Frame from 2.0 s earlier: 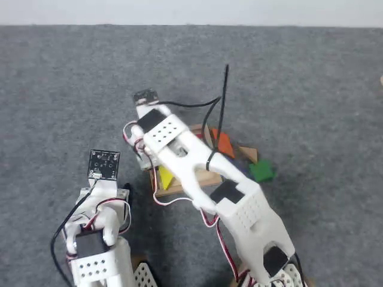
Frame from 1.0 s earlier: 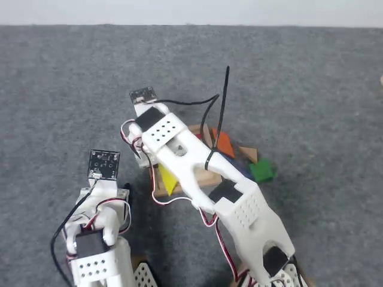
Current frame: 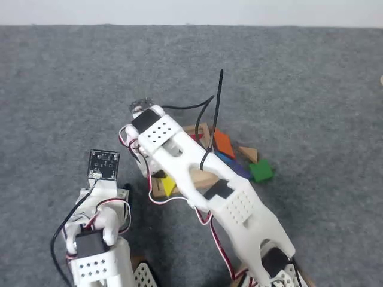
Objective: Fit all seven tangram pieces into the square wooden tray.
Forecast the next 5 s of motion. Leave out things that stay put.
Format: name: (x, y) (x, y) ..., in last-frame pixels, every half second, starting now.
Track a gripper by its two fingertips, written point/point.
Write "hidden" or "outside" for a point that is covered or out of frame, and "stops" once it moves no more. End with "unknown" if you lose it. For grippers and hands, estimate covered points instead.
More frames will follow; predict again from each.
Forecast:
yellow triangle: (167, 172) (170, 169) (170, 168) (168, 168) (166, 166) (164, 163) stops
right gripper: (162, 176)/(173, 169) (161, 159)/(173, 153) (171, 147)/(182, 141) (178, 171)/(187, 164) (171, 170)/(180, 163) (169, 164)/(179, 157) (211, 145)/(223, 141) (239, 150)/(254, 146) (235, 153)/(251, 148) (231, 152)/(247, 147) (218, 145)/(235, 140)

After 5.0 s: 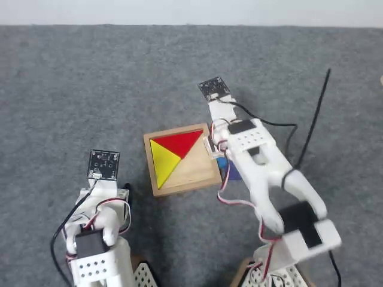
orange parallelogram: hidden hidden hidden hidden (324, 180) hidden hidden (327, 182) (331, 184) hidden (336, 187)
right gripper: (218, 145)/(235, 140) (215, 145)/(232, 140) (242, 150)/(257, 147) (286, 161)/(301, 161) (318, 170)/(334, 171) (306, 168)/(322, 168) (308, 172)/(325, 172) (320, 176)/(336, 178) (324, 174)/(341, 176) (316, 174)/(333, 175) (335, 181)/(351, 184)

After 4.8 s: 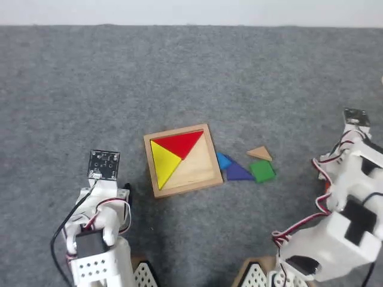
orange parallelogram: (336, 187) hidden hidden hidden (344, 187) (345, 188) hidden (330, 194) (267, 168) (221, 153) (205, 155)
right gripper: (328, 179)/(344, 182) (345, 184)/(361, 188) (340, 185)/(360, 189) (332, 184)/(356, 189) (314, 178)/(337, 180) (319, 181)/(345, 181) (330, 187)/(350, 187) (320, 185)/(339, 187) (257, 163)/(274, 160) (211, 150)/(228, 145) (195, 152)/(211, 146)

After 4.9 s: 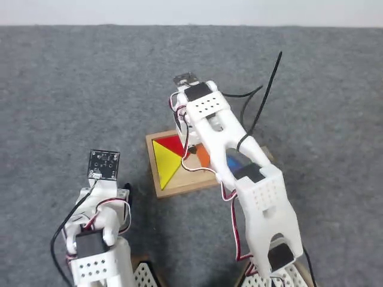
orange parallelogram: (205, 155) (205, 155) (205, 155) (205, 153) (206, 149) (207, 146) stops
right gripper: (194, 151)/(211, 146) (195, 153)/(211, 147) (195, 154)/(211, 148) (197, 146)/(212, 140) (198, 131)/(214, 126) (200, 117)/(216, 112) (246, 119)/(263, 116) (257, 147)/(275, 143) (252, 163)/(269, 153) (250, 162)/(266, 151) (248, 157)/(264, 147)

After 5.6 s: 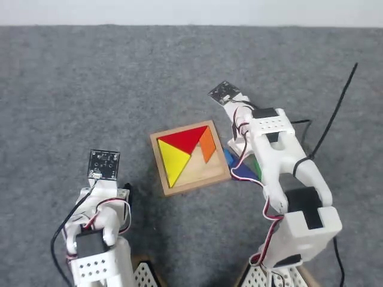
right gripper: (245, 152)/(262, 142) (246, 158)/(259, 146) (247, 153)/(257, 142) (229, 154)/(232, 143) (210, 155)/(207, 143) (202, 154)/(195, 143) (201, 150)/(194, 138) (199, 143)/(201, 132) (192, 140)/(206, 138) (190, 149)/(203, 146) (181, 152)/(193, 149)

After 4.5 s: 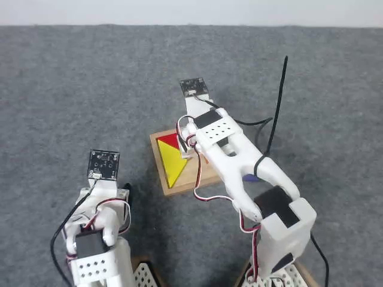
yellow triangle: (172, 161) (171, 161) (171, 161) (172, 161) (174, 161) (177, 160) (177, 160) (177, 158) (177, 154) stops
orange parallelogram: (207, 144) hidden hidden hidden hidden hidden hidden hidden hidden (211, 136) (211, 136)
small tan triangle: (193, 150) hidden hidden hidden hidden hidden hidden hidden hidden (202, 145) (202, 145)
square wooden tray: (191, 158) (191, 158) (191, 158) (192, 158) (193, 158) (194, 157) (195, 157) (195, 154) (195, 150) stops
red triangle: (184, 139) (184, 139) (184, 139) (185, 139) (186, 139) (187, 138) (187, 138) (187, 135) (187, 132) stops
right gripper: (190, 149)/(203, 146) (181, 152)/(193, 149) (180, 154)/(191, 151) (183, 155)/(193, 152) (187, 154)/(196, 152) (191, 154)/(200, 152) (195, 153)/(204, 151) (197, 150)/(206, 147) (200, 143)/(209, 141) (213, 143)/(223, 140) (231, 151)/(244, 148)

